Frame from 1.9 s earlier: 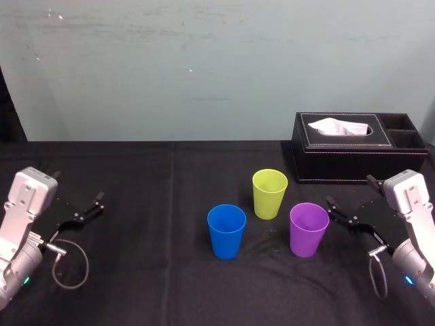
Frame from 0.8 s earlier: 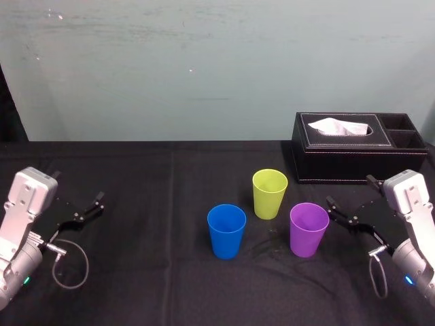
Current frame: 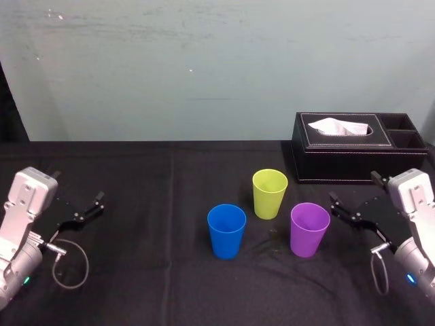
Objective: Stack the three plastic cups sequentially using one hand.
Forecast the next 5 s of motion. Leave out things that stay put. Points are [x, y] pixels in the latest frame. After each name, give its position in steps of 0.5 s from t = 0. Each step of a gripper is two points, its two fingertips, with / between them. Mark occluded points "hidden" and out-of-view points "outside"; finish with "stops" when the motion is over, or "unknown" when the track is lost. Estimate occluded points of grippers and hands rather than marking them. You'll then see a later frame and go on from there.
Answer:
robot's right gripper: [333, 192]/[372, 173] [347, 187]/[388, 173] [358, 221]/[397, 206] [328, 262]/[364, 245] [309, 263]/[344, 245] [298, 255]/[333, 237] [295, 247]/[330, 232] [292, 241]/[327, 228] [289, 238]/[324, 226] [287, 234]/[322, 222] [285, 232]/[320, 220]

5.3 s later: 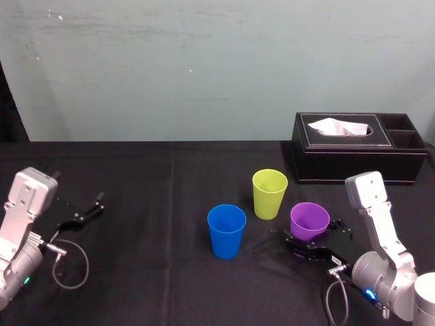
purple plastic cup: [309, 230] [309, 229] [309, 228] [309, 220] [308, 212] [307, 202] [304, 185] [299, 168] [288, 157] [282, 154] [277, 154]
robot's right gripper: [286, 232]/[320, 220] [288, 231]/[317, 221] [290, 230]/[315, 222] [290, 229]/[315, 220] [288, 217]/[314, 207] [287, 206]/[312, 195] [287, 192]/[313, 181] [278, 167]/[303, 158] [267, 160]/[292, 151] [262, 157]/[286, 148] [258, 158]/[282, 148]

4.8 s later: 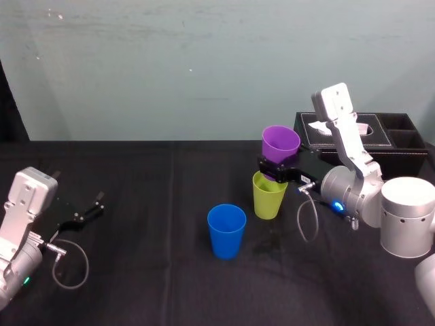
purple plastic cup: [279, 153] [275, 157] [274, 159] [272, 165] [271, 172] [269, 187] stops
robot's right gripper: [259, 156]/[283, 146] [257, 161]/[281, 151] [256, 163]/[279, 153] [254, 168]/[277, 158] [253, 170]/[278, 160] [250, 172]/[282, 158] [252, 158]/[286, 146] [256, 165]/[290, 149] [270, 217]/[300, 196] [262, 271]/[289, 244] [249, 273]/[276, 246]

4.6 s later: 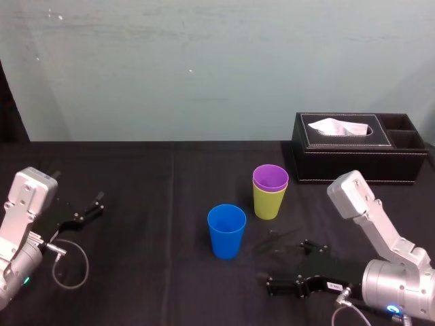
robot's right gripper: [258, 275]/[284, 248] [246, 269]/[273, 243] [232, 262]/[260, 237] [225, 257]/[253, 232] [219, 255]/[247, 230] [218, 254]/[246, 229] [216, 249]/[245, 225] [217, 246]/[246, 223] [215, 244]/[244, 221] [212, 243]/[242, 220] [210, 242]/[240, 220]

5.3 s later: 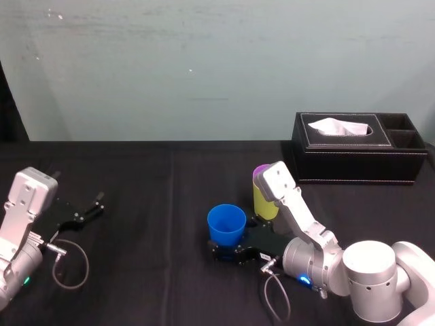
blue plastic cup: [226, 231] [226, 231] [226, 230] [226, 230] [226, 229] [235, 192] [254, 148] [265, 145] [270, 150] [272, 153] [272, 160]
robot's right gripper: [210, 242]/[239, 220] [206, 240]/[236, 219] [205, 239]/[235, 218] [207, 237]/[233, 220] [209, 235]/[231, 220] [218, 200]/[240, 184] [235, 153]/[258, 139] [247, 149]/[271, 138] [253, 155]/[276, 144] [254, 157]/[277, 147] [255, 163]/[278, 153]

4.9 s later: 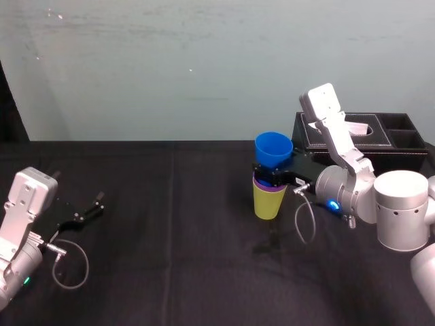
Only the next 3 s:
blue plastic cup: [272, 158] [271, 166] [270, 185] stops
robot's right gripper: [254, 163]/[278, 152] [252, 164]/[280, 152] [250, 165]/[282, 151] [255, 160]/[288, 145] [278, 176]/[315, 164] [278, 191]/[316, 178] [278, 191]/[316, 179]

